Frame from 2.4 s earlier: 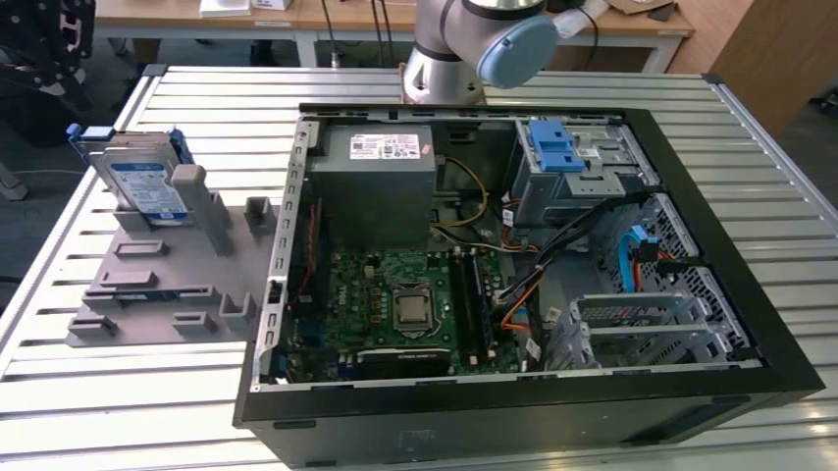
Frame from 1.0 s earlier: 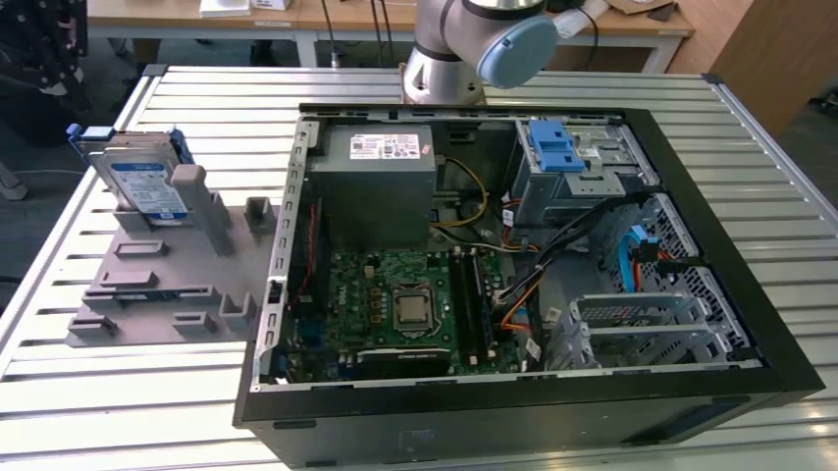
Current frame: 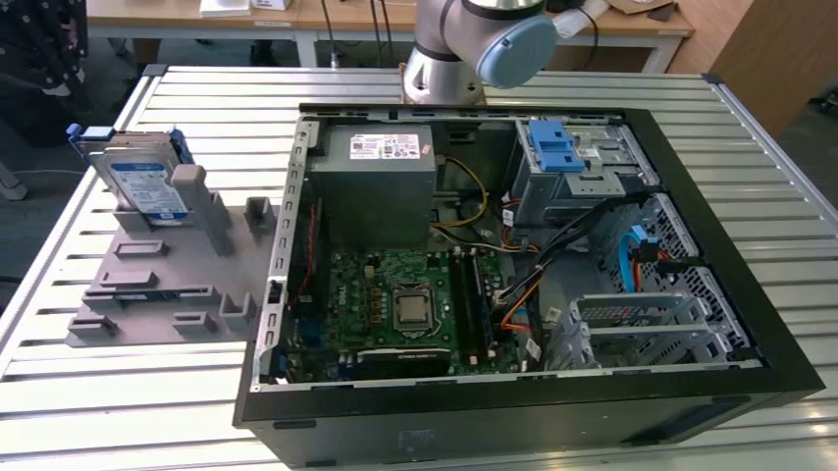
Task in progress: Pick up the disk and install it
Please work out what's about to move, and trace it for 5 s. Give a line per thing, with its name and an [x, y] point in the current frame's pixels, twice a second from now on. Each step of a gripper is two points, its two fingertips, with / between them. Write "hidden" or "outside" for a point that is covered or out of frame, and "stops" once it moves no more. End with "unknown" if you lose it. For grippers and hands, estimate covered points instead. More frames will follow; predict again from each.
black robot gripper: [72, 111]/[81, 90] [73, 117]/[82, 95] [73, 122]/[83, 100] [74, 127]/[84, 105] [74, 133]/[85, 111] [75, 137]/[86, 115] [77, 141]/[87, 119] [78, 145]/[89, 123] [79, 149]/[90, 127] stops

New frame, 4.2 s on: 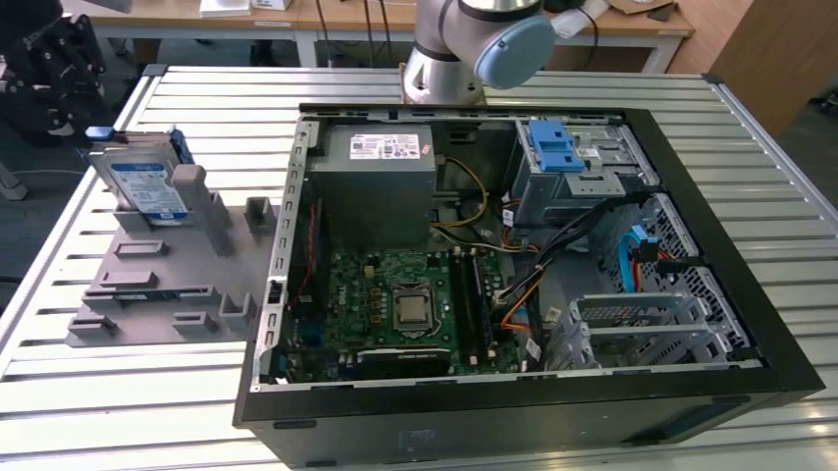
black robot gripper: [80, 150]/[90, 128] [82, 153]/[92, 130] [83, 155]/[94, 133] [86, 157]/[96, 135] [89, 159]/[99, 137] [92, 161]/[102, 139] [96, 163]/[105, 141] [99, 165]/[108, 143] [100, 168]/[109, 146] stops

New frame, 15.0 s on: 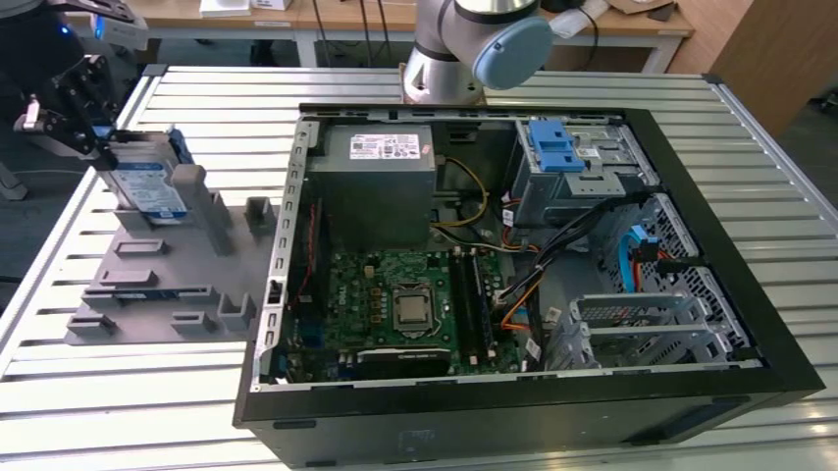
hard drive in blue caddy: [144, 177] [142, 173] [139, 169] [137, 165] [135, 161] [132, 157] [130, 153] [128, 149] stops
black robot gripper: [109, 170]/[113, 156] [107, 166]/[110, 152] [104, 163]/[108, 148] [100, 158]/[104, 143] [97, 153]/[101, 139] [93, 148]/[97, 134] [89, 143]/[93, 129] [86, 138]/[90, 124] stops

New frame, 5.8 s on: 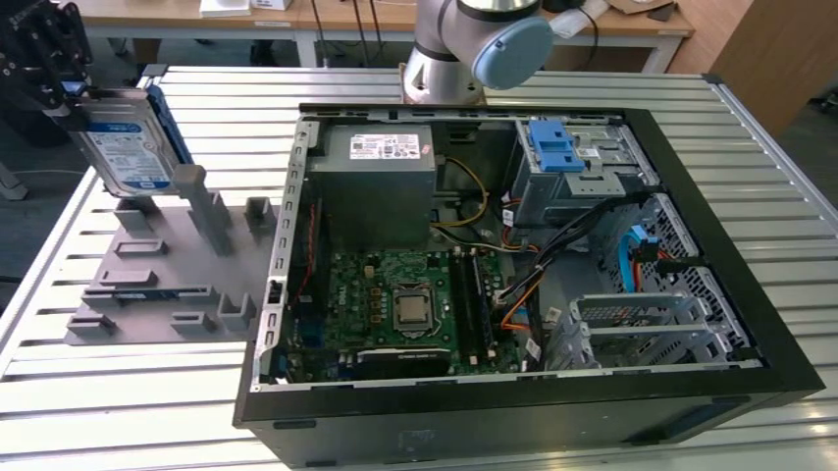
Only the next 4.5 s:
hard drive in blue caddy: [124, 141] [124, 138] [122, 135] [119, 132] [117, 128] [115, 124] [113, 120] [112, 117] [110, 113] [107, 110]
black robot gripper: [80, 131]/[84, 116] [77, 128]/[81, 114] [74, 125]/[78, 111] [72, 122]/[76, 107] [69, 117]/[73, 102] [66, 112]/[70, 98] [63, 107]/[67, 93] [60, 104]/[64, 89] [57, 100]/[61, 86] [55, 97]/[59, 82]

